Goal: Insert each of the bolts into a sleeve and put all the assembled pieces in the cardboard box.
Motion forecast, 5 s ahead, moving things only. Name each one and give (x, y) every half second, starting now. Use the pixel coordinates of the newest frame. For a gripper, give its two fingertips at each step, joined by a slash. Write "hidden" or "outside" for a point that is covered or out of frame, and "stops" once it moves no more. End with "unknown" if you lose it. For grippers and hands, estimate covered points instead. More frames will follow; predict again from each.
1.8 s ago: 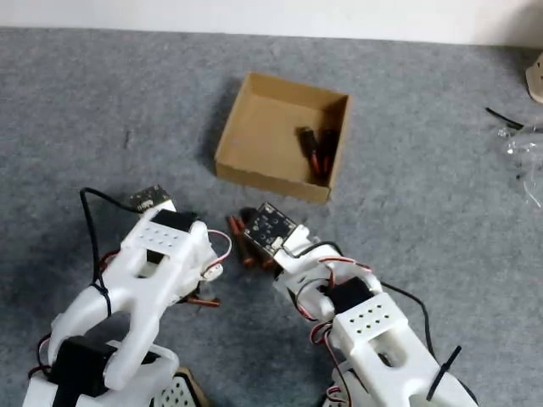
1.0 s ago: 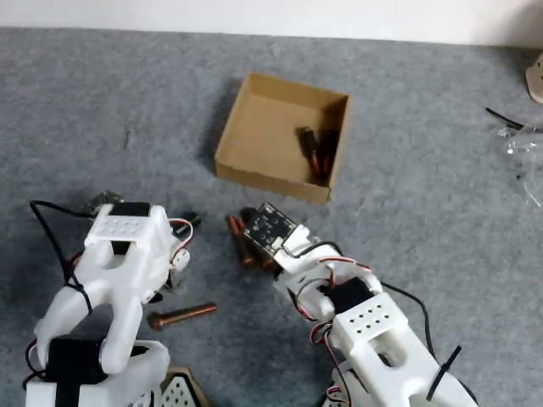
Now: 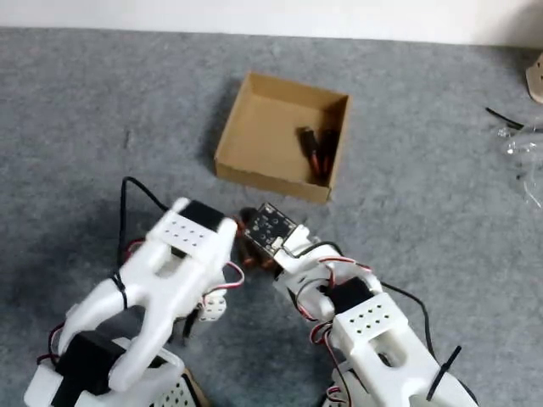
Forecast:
copper bolt: hidden hidden hidden hidden hidden hidden (163, 227) (165, 240) (167, 257) hidden hidden
shiny black sleeve: hidden (187, 223) (186, 220) (185, 218) hidden hidden (178, 210) (177, 212) (177, 214) (177, 214) hidden
black sleeve: (254, 220) (254, 220) (255, 218) (257, 215) (258, 210) (266, 202) stops
copper bolt: (241, 242) (241, 242) (242, 236) (243, 230) (243, 221) (243, 213) stops
copper bolt: (255, 243) (255, 243) (256, 238) (257, 232) (257, 223) (259, 213) stops
gray felt mat: (271, 220) (271, 220) (271, 217) (271, 214) stops
left gripper: (165, 339)/(184, 343) (176, 344)/(192, 348) (170, 314)/(188, 317) (163, 284)/(185, 286) (156, 269)/(175, 271) (148, 259)/(165, 260) (146, 248)/(165, 244) (156, 265)/(173, 263) (159, 271)/(176, 271) (167, 278)/(191, 280) (165, 266)/(210, 270)

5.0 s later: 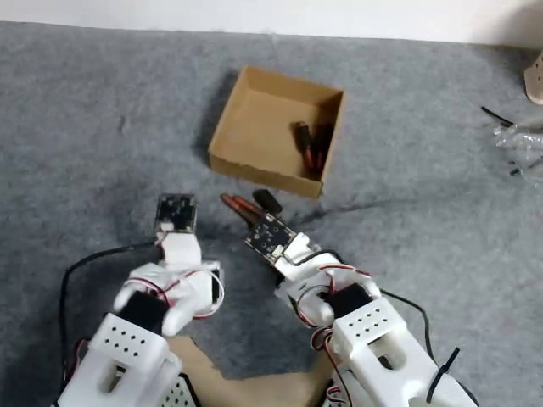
copper bolt: hidden hidden (165, 270) (165, 270) (165, 270) (158, 251) (149, 228) (134, 205) (110, 184) (102, 171) (168, 181)
left gripper: (165, 266)/(210, 270) (150, 267)/(188, 270) (142, 268)/(174, 270) (149, 269)/(173, 270) (155, 270)/(172, 270) (150, 254)/(165, 253) (141, 233)/(157, 233) (128, 213)/(143, 212) (105, 194)/(121, 192) (98, 181)/(114, 180) (165, 191)/(179, 190)
right gripper: (271, 259)/(285, 248) (271, 259)/(285, 248) (271, 259)/(285, 248) (271, 259)/(285, 248) (271, 259)/(285, 248) (271, 259)/(285, 248) (271, 259)/(285, 248) (267, 255)/(282, 245) (259, 247)/(275, 237) (253, 241)/(271, 231) (251, 240)/(270, 231)

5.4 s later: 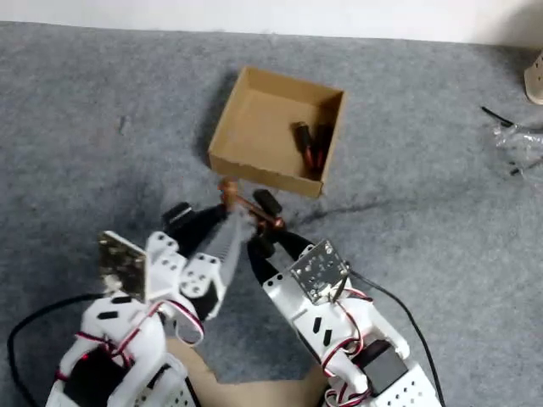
copper bolt: (230, 200) (248, 187) (256, 191) (262, 199) (264, 206) (268, 214) (276, 226) (278, 228) (278, 229) (278, 230) (273, 210)
black sleeve: (263, 245) (263, 245) (263, 245) (264, 244) (271, 241) (278, 239) (283, 237) hidden (280, 236) (279, 236) (274, 216)
left gripper: (224, 208)/(238, 209) (241, 196)/(255, 197) (249, 198)/(263, 200) (255, 204)/(269, 207) (259, 211)/(272, 215) (258, 217)/(278, 222) (244, 215)/(291, 227) (236, 206)/(278, 223) (191, 197)/(201, 198) (164, 209)/(174, 211) (144, 212)/(153, 213)
right gripper: (251, 241)/(270, 231) (252, 241)/(270, 231) (252, 241)/(271, 231) (254, 240)/(273, 231) (262, 237)/(282, 227) (269, 234)/(289, 224) (273, 231)/(294, 222) (272, 231)/(293, 223) (269, 231)/(288, 223) (268, 231)/(288, 223) (263, 214)/(283, 205)

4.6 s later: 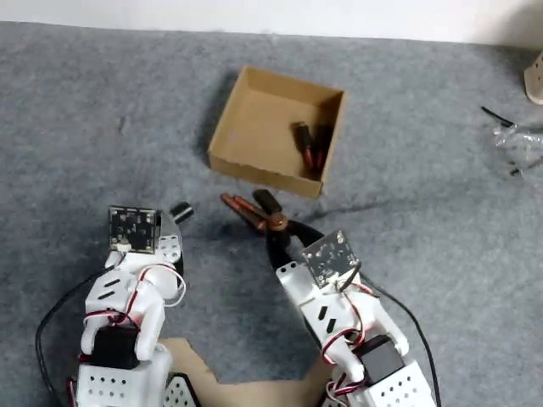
copper bolt: (277, 230) (272, 206) (286, 154) (303, 120) (303, 132) (304, 135) (306, 138) (306, 139) stops
black sleeve: (279, 236) (273, 211) (287, 156) (303, 110) hidden hidden (304, 131) (304, 131) (304, 131) (304, 132) (306, 135)
left gripper: (156, 212)/(165, 213) (140, 212)/(150, 213) (134, 212)/(144, 213) (134, 212)/(144, 213) (134, 212)/(144, 213) (135, 213)/(145, 214) (135, 214)/(145, 214) (137, 226)/(148, 226) (141, 240)/(151, 241) (144, 265)/(154, 266) (144, 267)/(154, 268)
right gripper: (268, 231)/(288, 223) (262, 209)/(282, 201) (278, 156)/(298, 150) (297, 122)/(316, 116) (299, 137)/(319, 131) (305, 141)/(327, 134) (311, 145)/(335, 138) (324, 177)/(346, 172) (338, 216)/(358, 213) (345, 258)/(363, 256) (345, 273)/(363, 270)

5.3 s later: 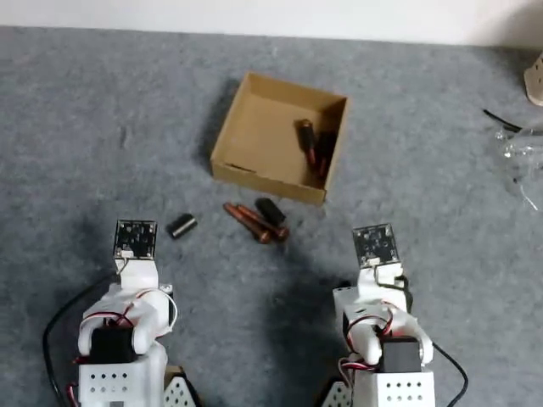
left gripper: (144, 268)/(154, 269) (144, 268)/(154, 269) (150, 265)/(160, 266) (138, 241)/(149, 243) (97, 215)/(111, 216) (111, 202)/(128, 204) (173, 198)/(197, 203) (190, 202)/(221, 209) (160, 206)/(200, 214) (144, 208)/(186, 214) (138, 205)/(180, 209)
right gripper: (344, 282)/(362, 279) (344, 282)/(362, 279) (344, 282)/(362, 279) (344, 283)/(362, 279) (346, 282)/(364, 279) (349, 276)/(367, 273) (350, 273)/(367, 270) (355, 272)/(372, 270) (335, 263)/(354, 259) (303, 252)/(323, 246) (275, 243)/(295, 234)

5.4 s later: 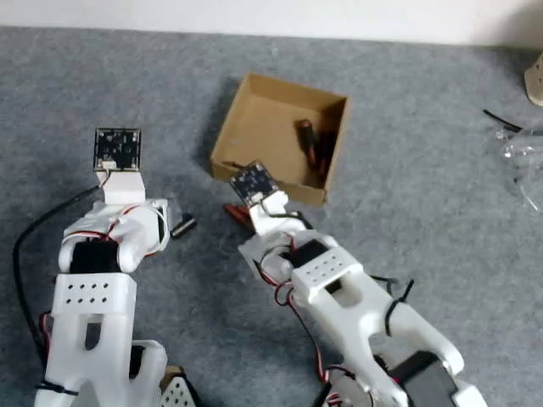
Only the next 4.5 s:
right gripper: (253, 236)/(273, 225) (254, 224)/(276, 214) (255, 215)/(279, 205) (257, 213)/(282, 203) (259, 212)/(283, 203) (259, 212)/(281, 203) (260, 211)/(281, 203) stops

